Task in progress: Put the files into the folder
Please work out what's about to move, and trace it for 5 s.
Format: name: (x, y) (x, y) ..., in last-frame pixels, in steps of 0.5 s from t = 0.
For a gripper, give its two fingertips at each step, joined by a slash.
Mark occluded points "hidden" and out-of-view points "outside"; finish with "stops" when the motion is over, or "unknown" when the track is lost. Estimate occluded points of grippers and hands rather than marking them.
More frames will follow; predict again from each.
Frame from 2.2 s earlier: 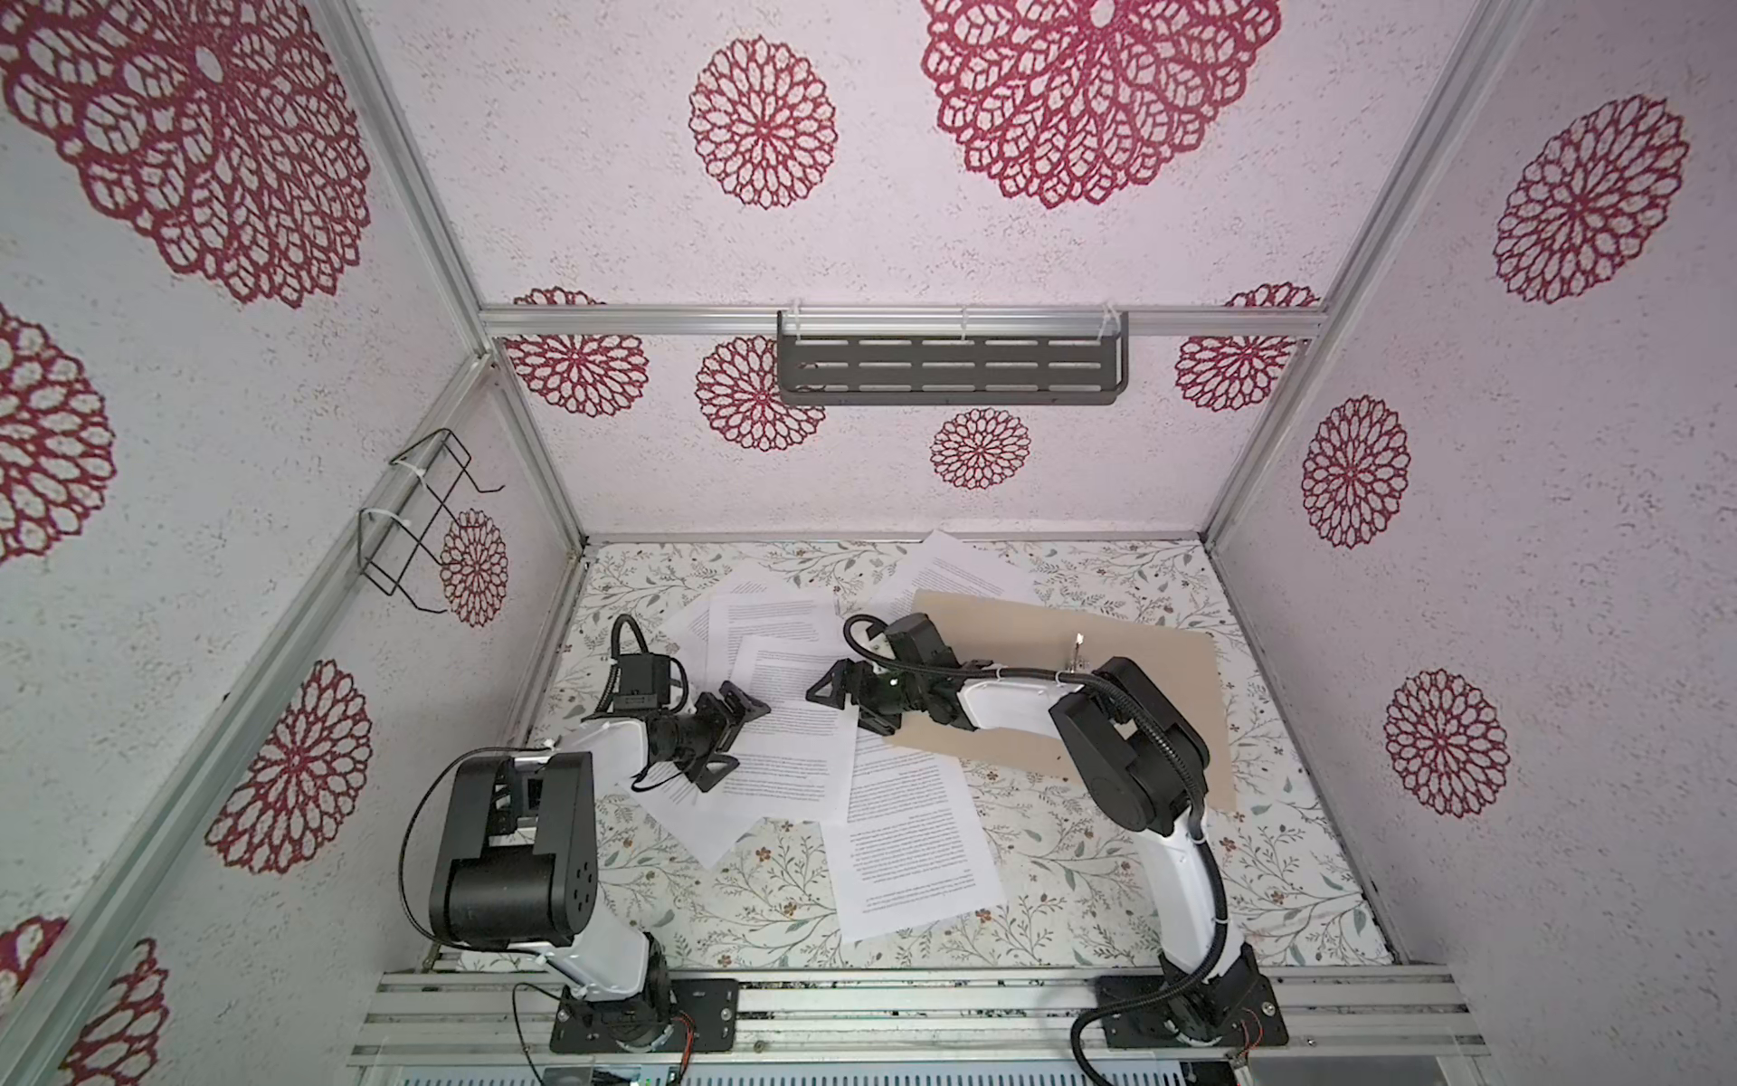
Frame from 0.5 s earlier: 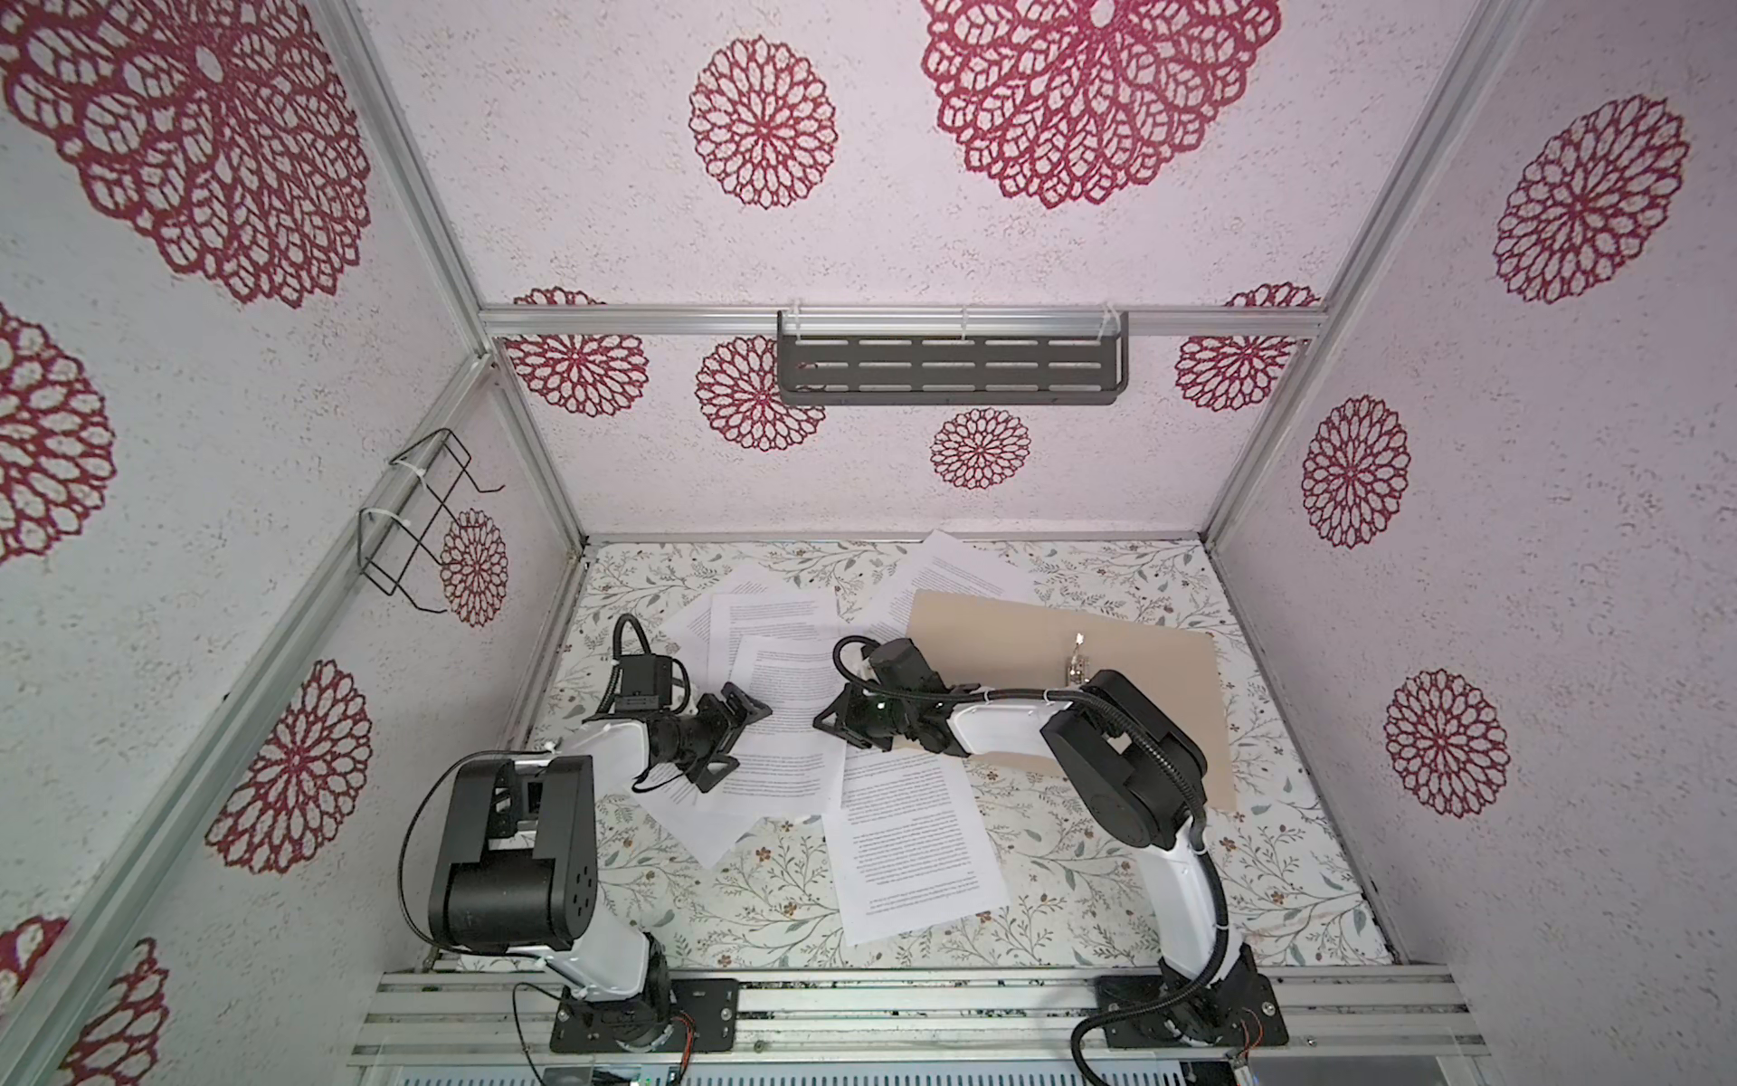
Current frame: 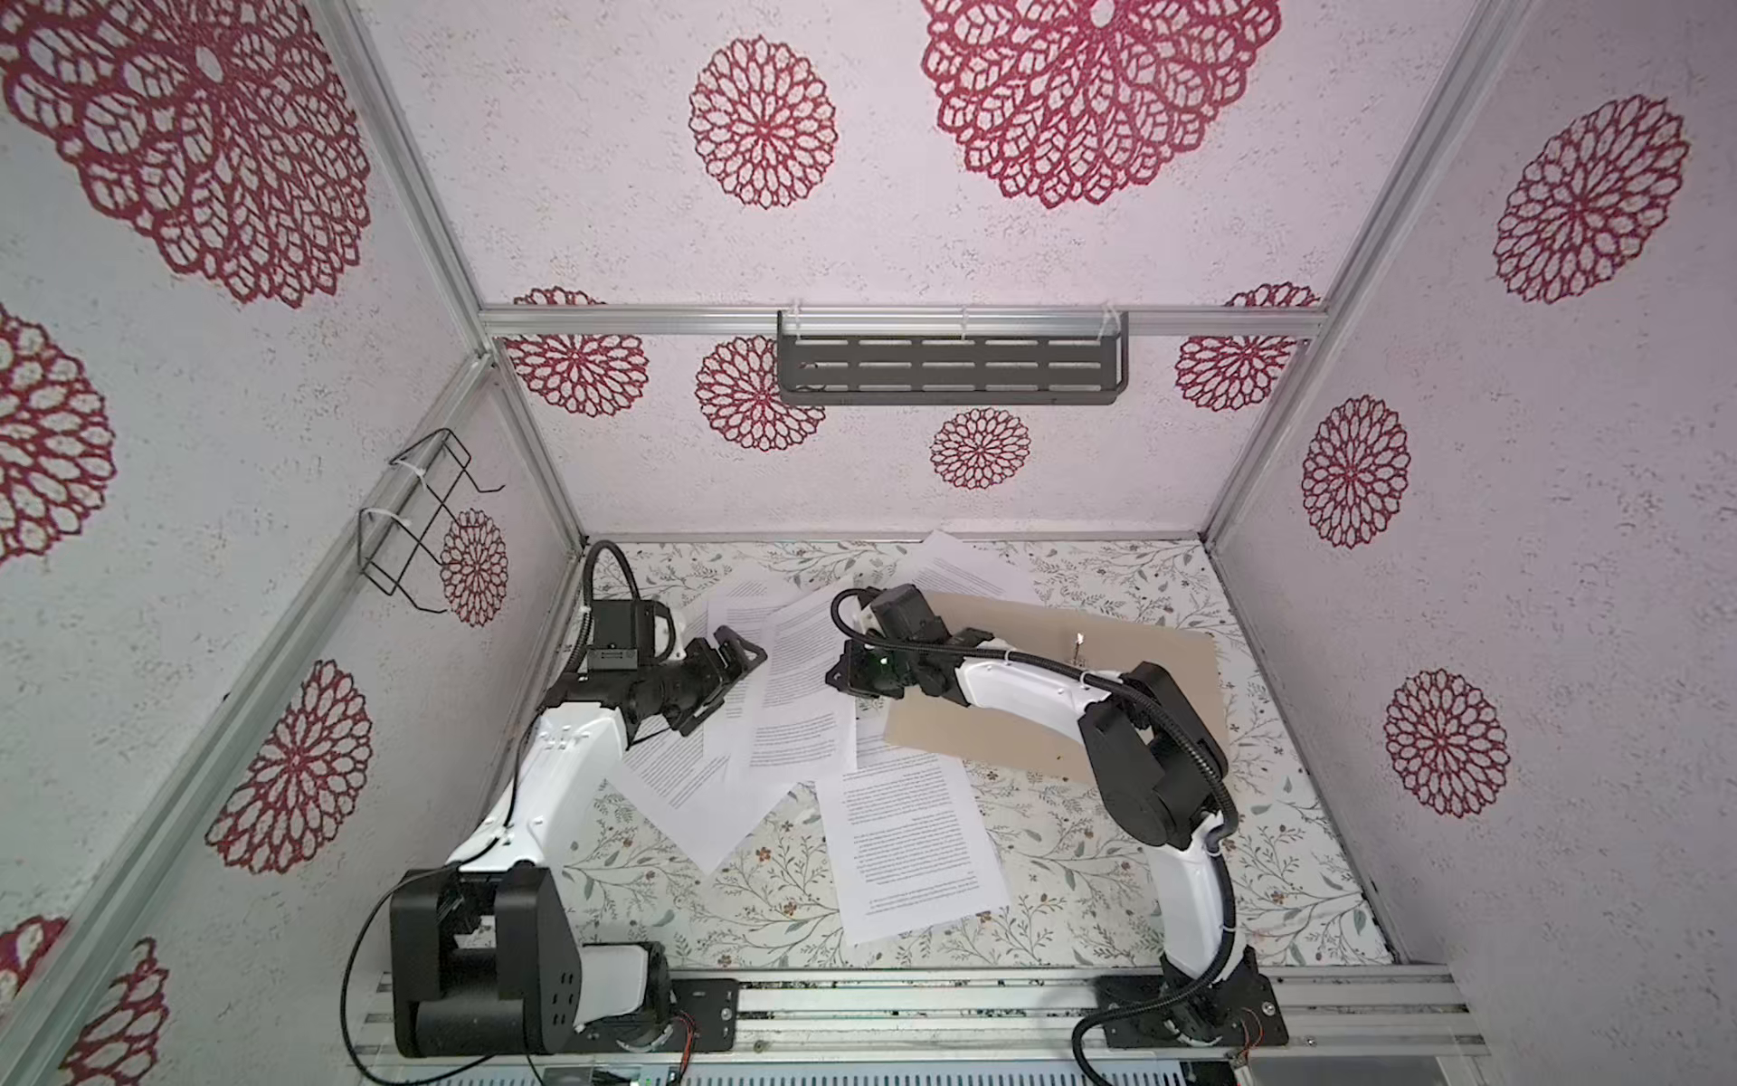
printed paper sheet: (795, 687) (958, 616) (1020, 605) (989, 585) (963, 588) (958, 584) (966, 580) (962, 578) (946, 587) (925, 600) (951, 597)
robot's left gripper: (723, 696)/(766, 653) (758, 615)/(810, 590) (792, 657)/(849, 656) (798, 649)/(854, 648) stops
robot's right gripper: (830, 675)/(831, 675) (986, 612)/(988, 612) (1047, 599)/(1048, 599) (1012, 588)/(1014, 587) (974, 593)/(975, 592) (980, 589)/(981, 589) (984, 587)/(986, 586) (992, 574)/(994, 573) (957, 591)/(958, 590) (951, 603)/(953, 602) (978, 603)/(979, 602)

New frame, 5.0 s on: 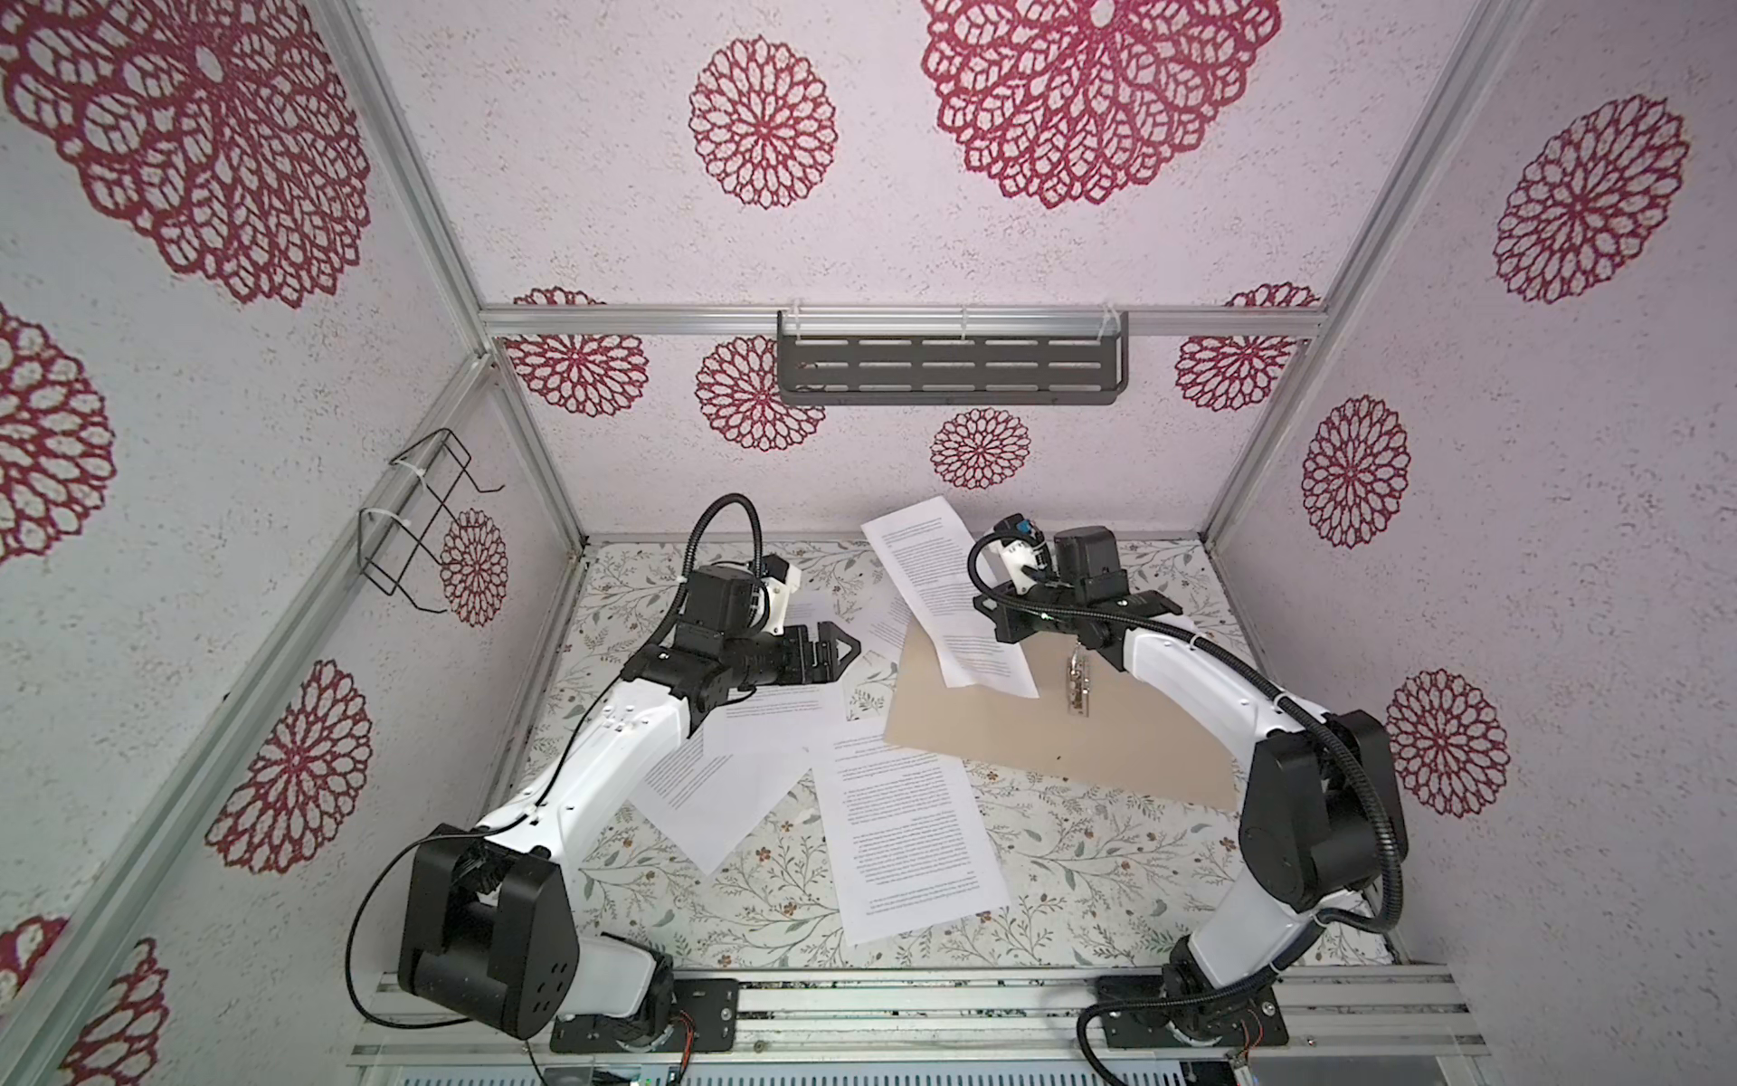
printed paper sheet: (950, 597) (961, 597) (970, 597) (979, 597) (959, 603) (969, 608) stops
robot's right gripper: (976, 602)/(978, 602) (970, 602)/(971, 601) (1013, 595)/(1015, 594) (995, 602)/(996, 602) (971, 616)/(973, 615) (981, 622)/(982, 621) stops

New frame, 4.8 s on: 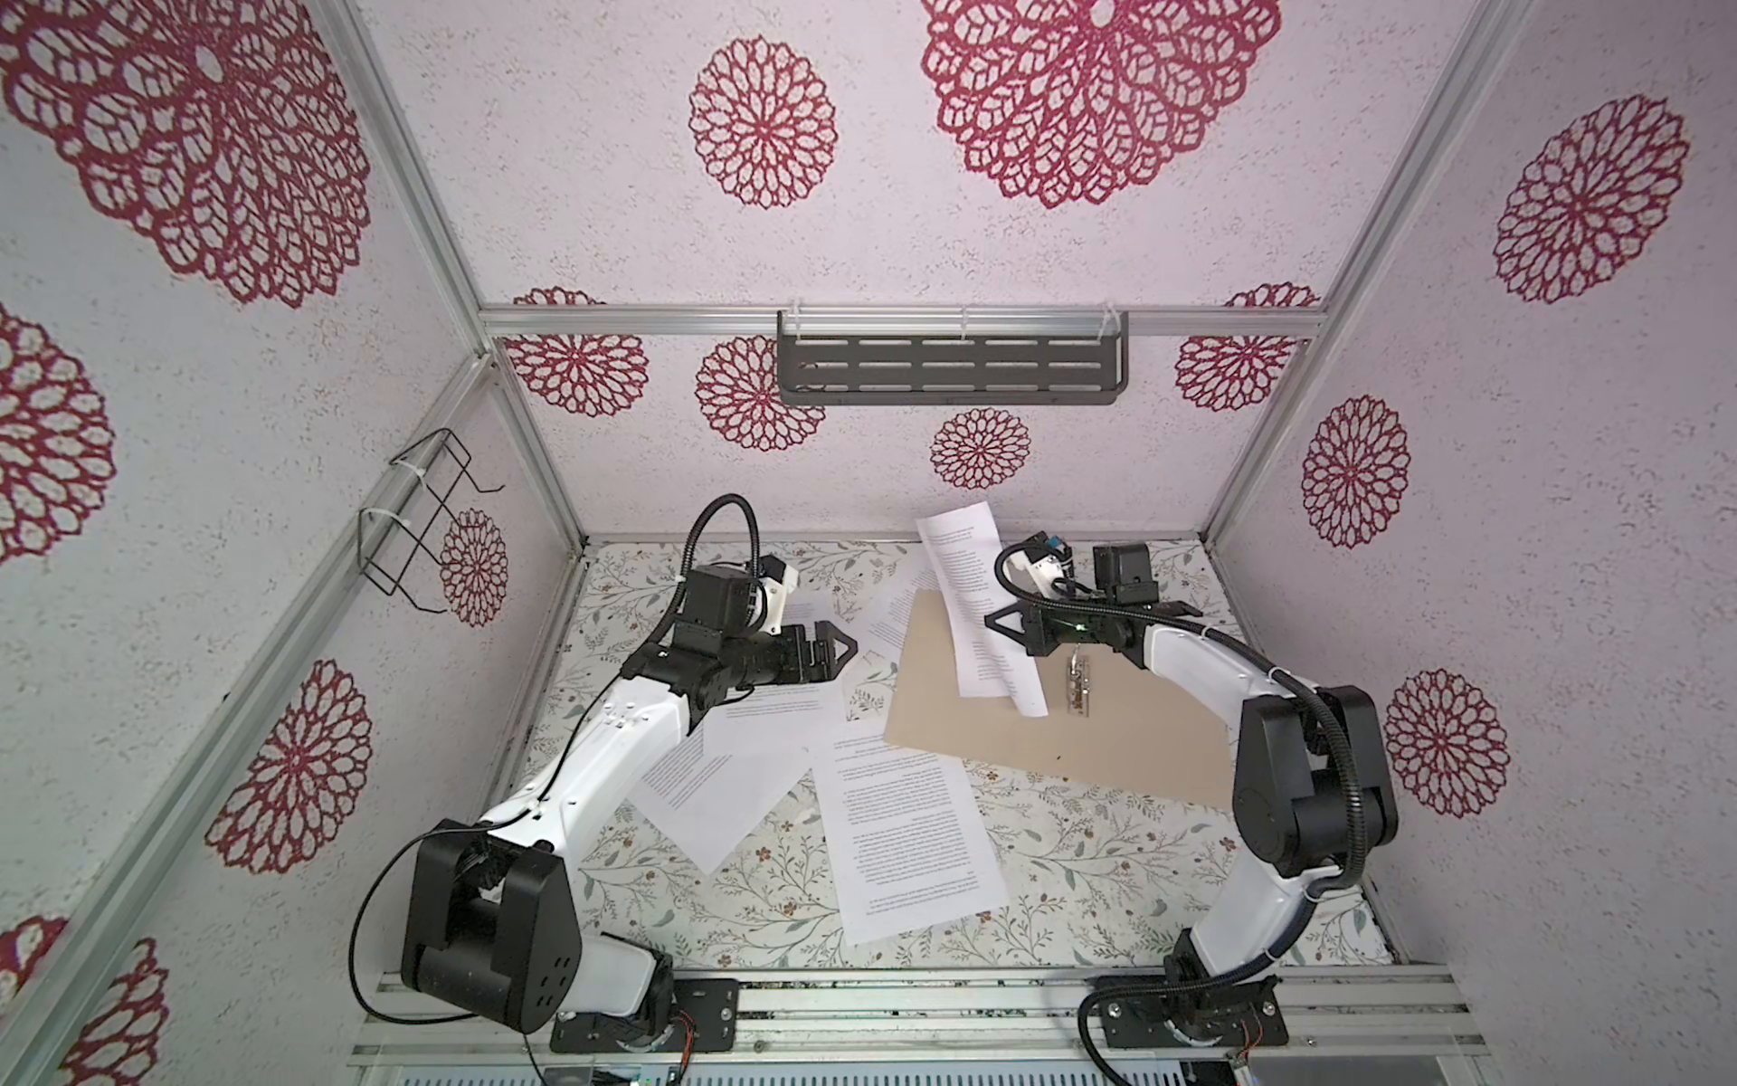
printed paper sheet: (980, 608) (974, 608) (988, 600) (988, 599) (979, 599) (975, 610) (969, 624) (960, 634) (967, 651) (971, 665) (969, 672)
robot's left gripper: (800, 652)/(854, 646) (797, 651)/(851, 645) (795, 650)/(849, 644) (790, 648)/(843, 640) (792, 653)/(845, 642) (793, 654)/(845, 643) (807, 655)/(857, 643) (868, 696)/(921, 687) (872, 717)/(925, 706) stops
robot's right gripper: (988, 620)/(989, 619) (983, 619)/(984, 619) (995, 608)/(996, 607) (995, 605)/(995, 605) (986, 602)/(987, 601) (993, 607)/(994, 606) (994, 622)/(994, 622) (981, 633)/(982, 633) (995, 648)/(996, 648) (1006, 661)/(1007, 661) (1004, 667)/(1005, 667)

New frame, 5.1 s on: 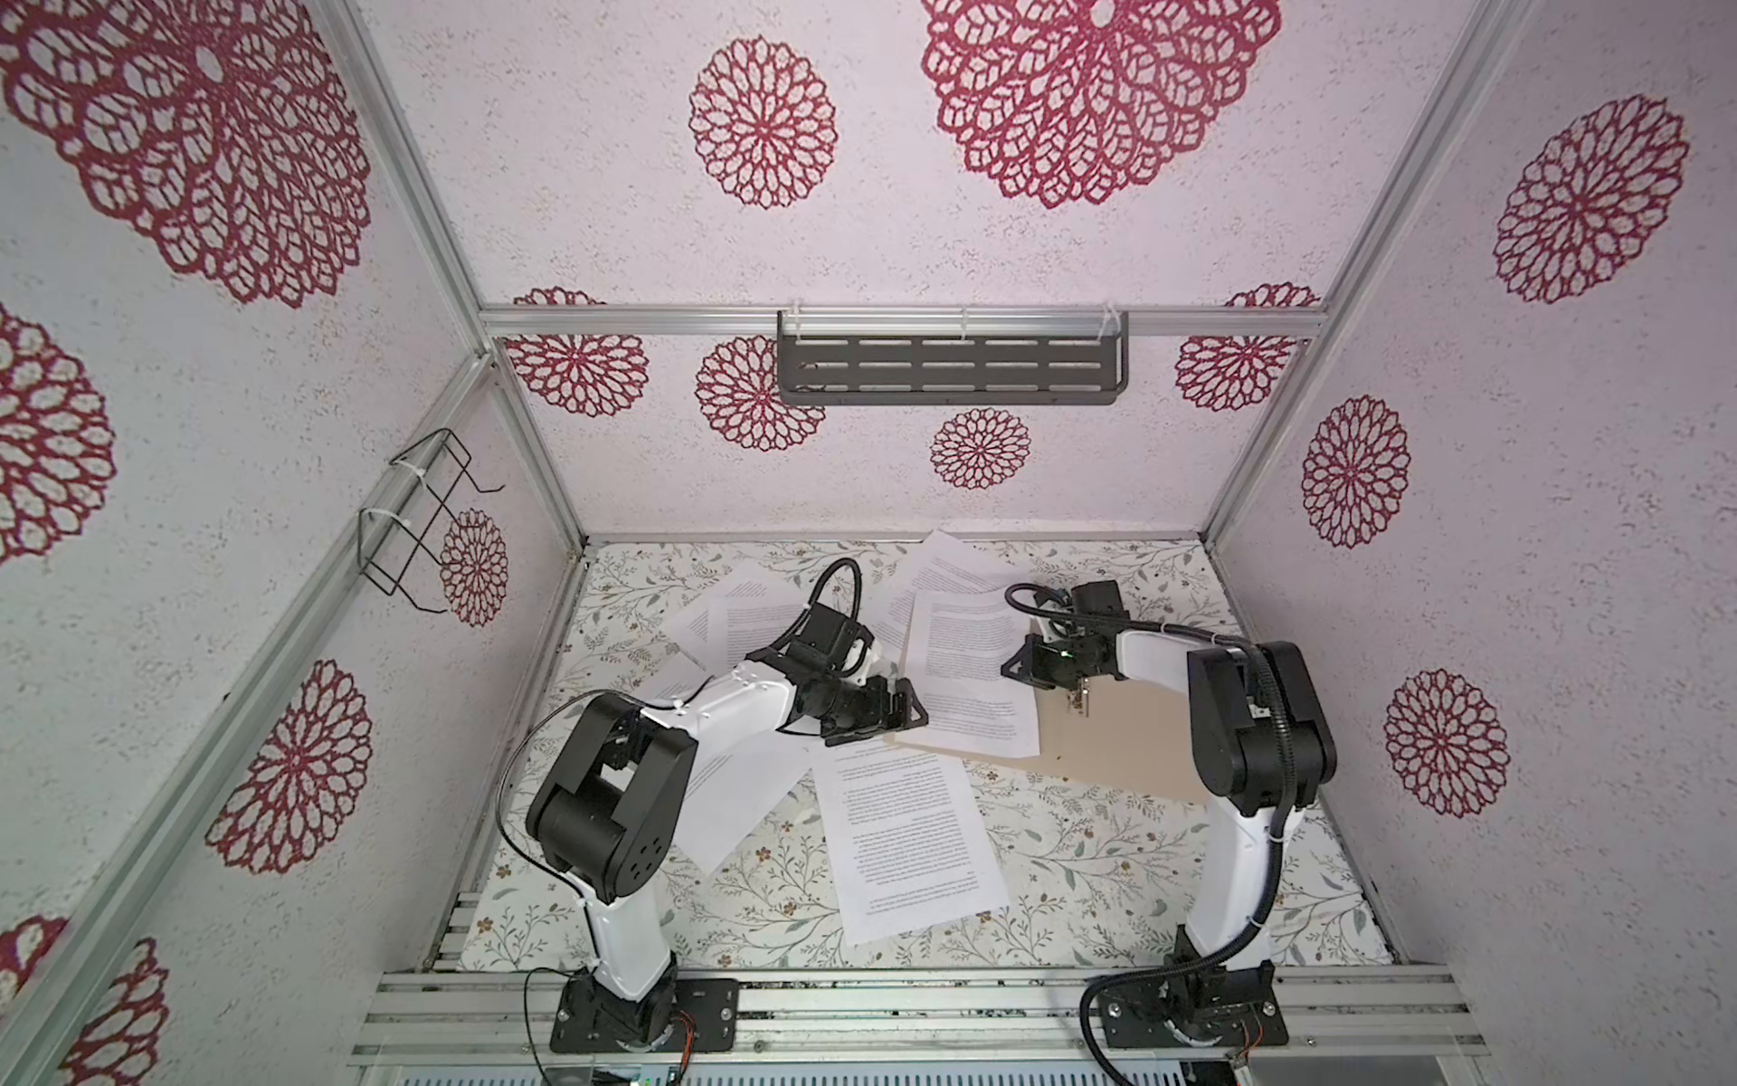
robot's left gripper: (874, 733)/(928, 721) (882, 732)/(935, 720) (888, 720)/(941, 708) (889, 719)/(942, 707) (890, 718)/(942, 706) (891, 718)/(943, 706) (892, 718)/(943, 706) (892, 718)/(943, 706) (892, 716)/(944, 704) (882, 652)/(938, 645) (803, 786)/(857, 760)
robot's right gripper: (1003, 670)/(1004, 671) (1006, 672)/(1007, 673) (1005, 679)/(1006, 680) (1003, 681)/(1012, 685) (1010, 700)/(1019, 704) (1016, 722)/(1019, 723) (1010, 719)/(1012, 719) (1009, 718)/(1012, 719) (992, 696)/(1033, 715) (1045, 628)/(1094, 646) (1029, 673)/(1076, 697)

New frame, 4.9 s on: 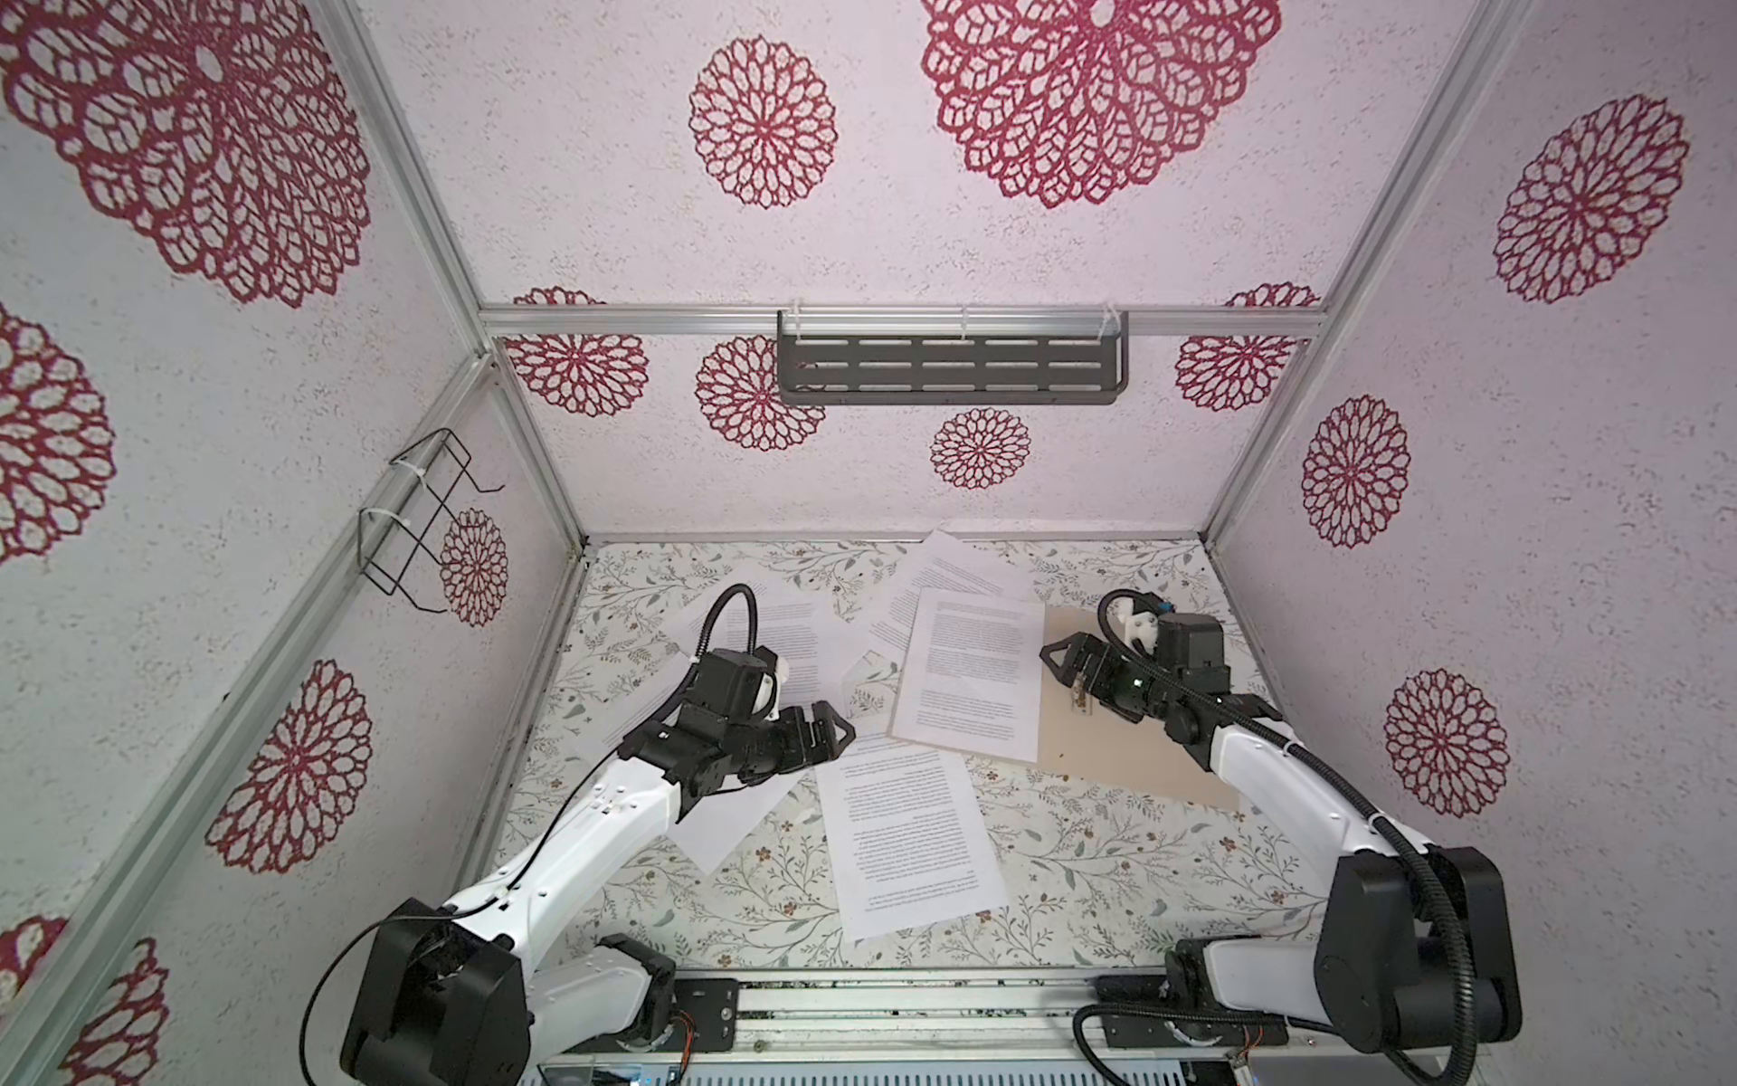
printed paper sheet: (907, 823) (907, 823) (917, 814) (915, 812) (905, 802) (896, 780) (885, 748) (929, 713) (1070, 700) (1056, 708) (1043, 709)
robot's left gripper: (800, 757)/(855, 736) (807, 825)/(858, 795) (834, 799)/(876, 765) (846, 804)/(884, 768) (840, 788)/(869, 765) (841, 788)/(844, 786) (809, 726)/(812, 724) (971, 666)/(974, 665) (1073, 675)/(1077, 674) (995, 682)/(998, 681) (986, 682)/(988, 681)
robot's right gripper: (1041, 654)/(1087, 681) (992, 780)/(1039, 793) (966, 795)/(1010, 805) (943, 781)/(983, 791) (935, 774)/(973, 786) (940, 750)/(982, 762) (1017, 688)/(1063, 707) (1106, 660)/(1148, 695) (1149, 666)/(1191, 708) (1132, 688)/(1170, 724) (1089, 696)/(1122, 724)

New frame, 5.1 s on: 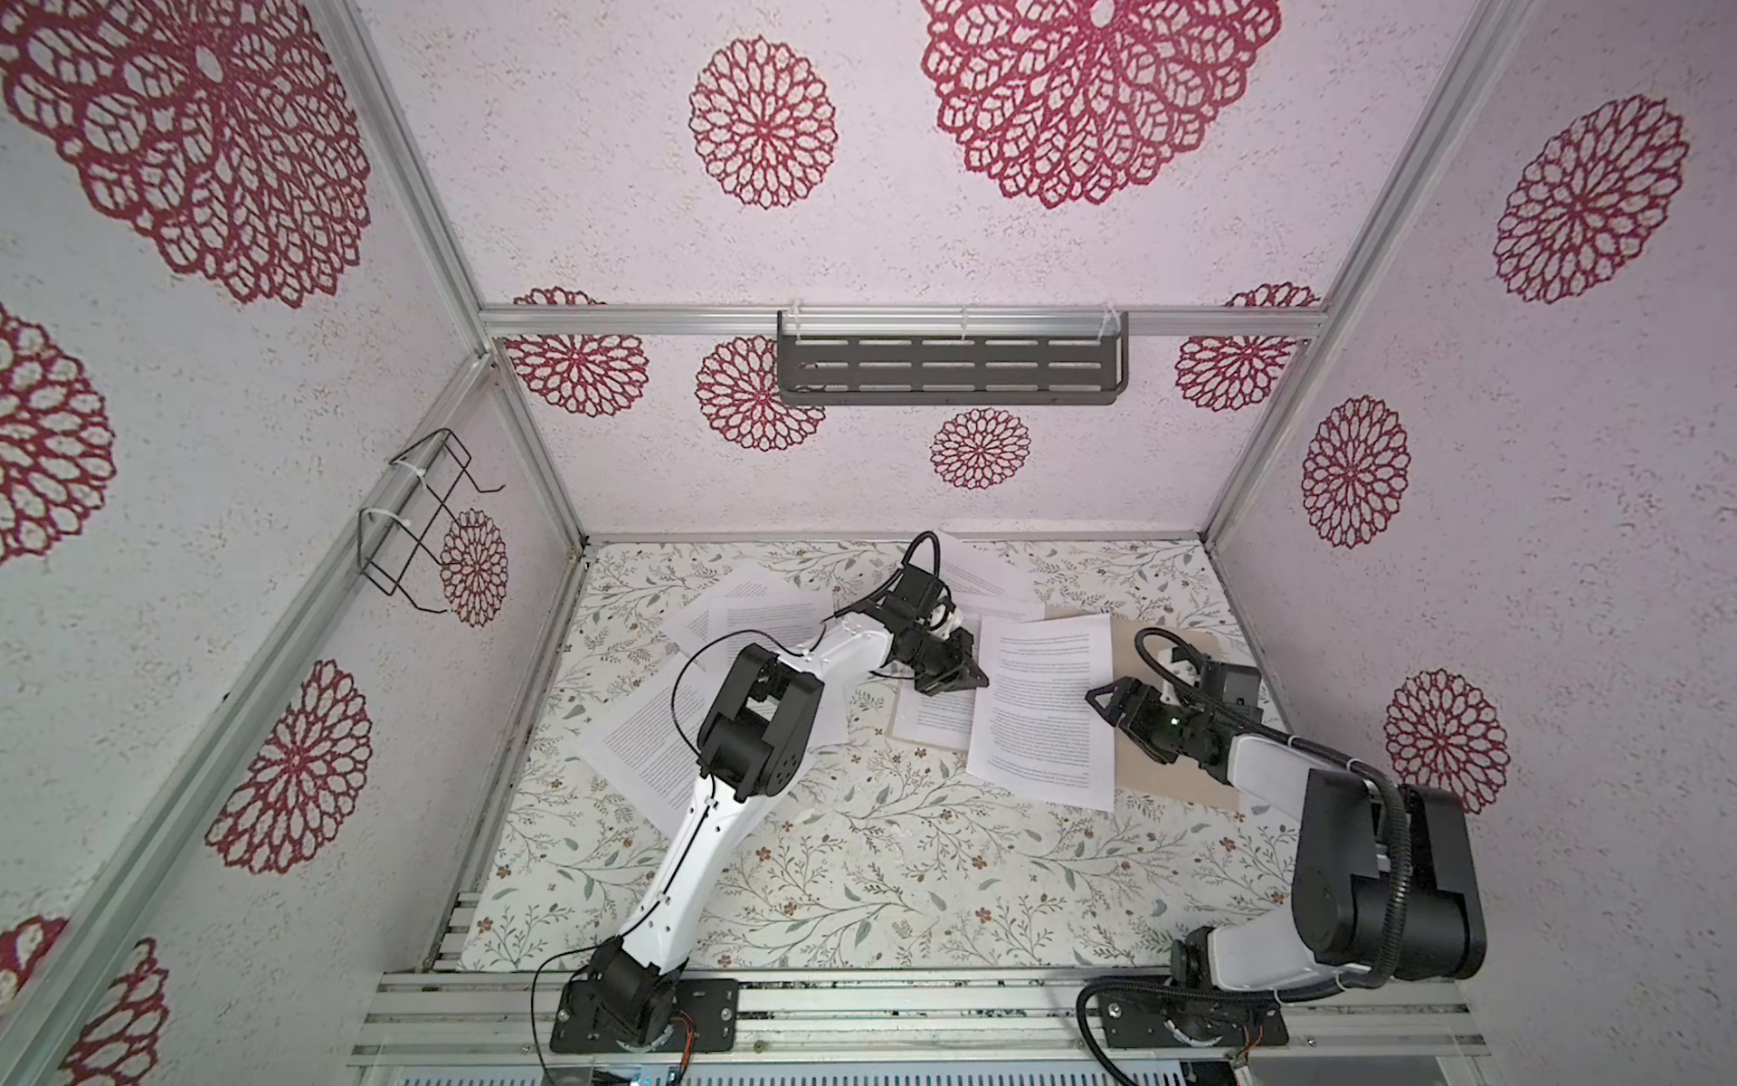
printed paper sheet: (1042, 709) (1042, 709) (1040, 705) (1056, 689) (1096, 677) (1119, 680) (1145, 691) stops
robot's left gripper: (986, 682)/(988, 681) (985, 681)/(987, 680) (984, 679)/(986, 677) (974, 661)/(988, 650) (921, 578)/(953, 555) (826, 638)/(876, 654) stops
robot's right gripper: (1089, 696)/(1120, 722) (1083, 711)/(1109, 729) (1086, 713)/(1097, 720) (1105, 685)/(1106, 686) (1153, 663)/(1155, 664) (1177, 671)/(1179, 671) (1219, 681)/(1221, 681) (1207, 683)/(1209, 683) stops

